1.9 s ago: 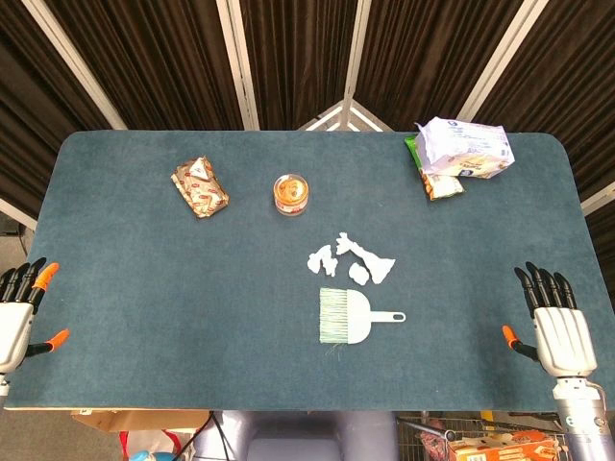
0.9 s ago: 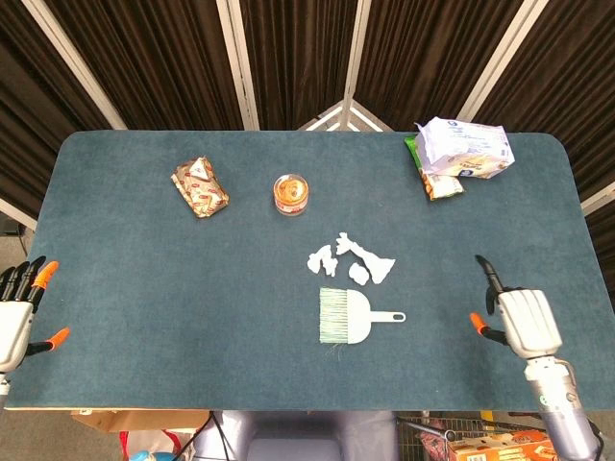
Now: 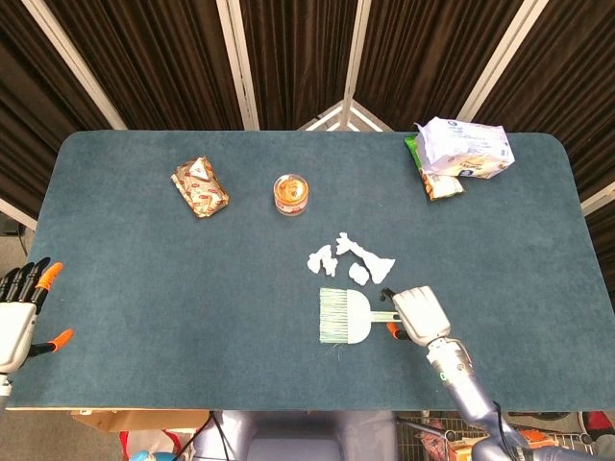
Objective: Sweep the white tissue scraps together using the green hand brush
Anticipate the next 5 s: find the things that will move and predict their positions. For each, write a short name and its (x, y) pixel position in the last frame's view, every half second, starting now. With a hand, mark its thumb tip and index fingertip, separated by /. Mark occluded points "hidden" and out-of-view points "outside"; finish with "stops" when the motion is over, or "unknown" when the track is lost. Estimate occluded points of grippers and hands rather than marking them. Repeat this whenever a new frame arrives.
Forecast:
green hand brush: (356, 316) (356, 316) (356, 317) (356, 315) (352, 297) (340, 282) (356, 263) (413, 234) (394, 231) (359, 251) (382, 247)
twisted white tissue scrap: (323, 260) (323, 260) (323, 260) (323, 260) (323, 260) (323, 260) (327, 258) (339, 263) (345, 266) hidden hidden
long white tissue scrap: (374, 262) (374, 262) (374, 262) (374, 262) (374, 262) (374, 262) (374, 262) (392, 246) (402, 238) stops
round white tissue wad: (358, 275) (358, 275) (358, 275) (358, 275) (358, 275) (358, 275) hidden (384, 257) (384, 257) hidden (384, 257)
right robot hand: (388, 324)/(382, 297) (387, 327)/(382, 302) (387, 327)/(385, 308) (387, 324)/(388, 308) (386, 304)/(385, 287) (373, 286)/(369, 268) (384, 267)/(382, 250) (439, 240)/(437, 223) (424, 234)/(418, 216) (384, 250)/(379, 232) (401, 246)/(397, 229)

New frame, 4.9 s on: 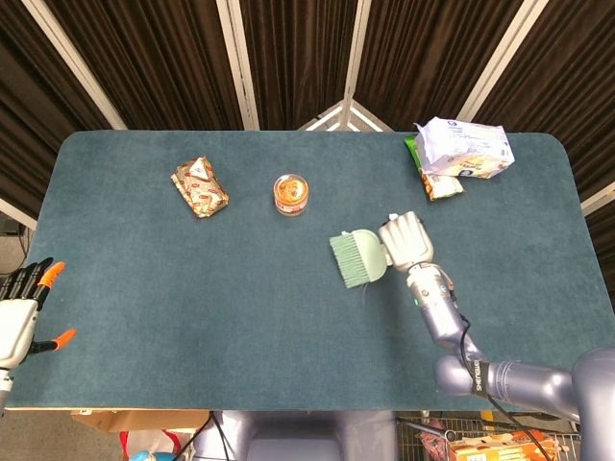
green hand brush: (368, 255) (439, 215) (401, 233) (383, 241) (413, 228) (438, 217) (437, 240) (408, 285) (400, 268) (379, 237) (371, 224)
small white tissue scrap: (344, 243) (357, 217) (354, 218) (352, 218) (352, 218) (352, 218) (352, 218) (352, 218) (352, 218) (352, 218) hidden
round white tissue wad: (384, 257) (384, 257) hidden hidden (398, 246) (400, 245) (401, 245) (401, 245) hidden (401, 245) (401, 245)
right robot hand: (388, 253)/(384, 235) (455, 221)/(450, 203) (417, 234)/(413, 216) (400, 239)/(396, 221) (431, 225)/(427, 207) (464, 219)/(459, 201) (464, 246)/(458, 227) (433, 290)/(427, 272) (422, 274)/(417, 257) (398, 241)/(393, 223) (386, 227)/(381, 209)

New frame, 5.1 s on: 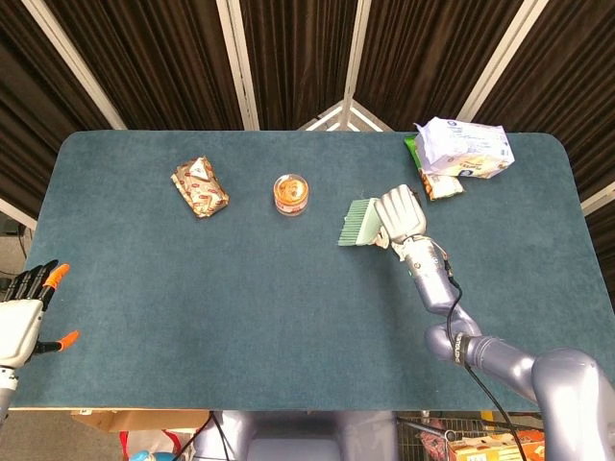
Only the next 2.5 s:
green hand brush: (370, 223) (421, 216) (441, 219) (412, 258) (395, 295) (402, 305)
twisted white tissue scrap: (376, 236) (388, 236) (383, 235) stops
small white tissue scrap: hidden (396, 214) (408, 208) (413, 206) stops
right robot hand: (384, 226)/(380, 207) (438, 220)/(433, 202) (464, 225)/(460, 206) (438, 263)/(433, 245) (418, 299)/(414, 282) (438, 307)/(429, 272)

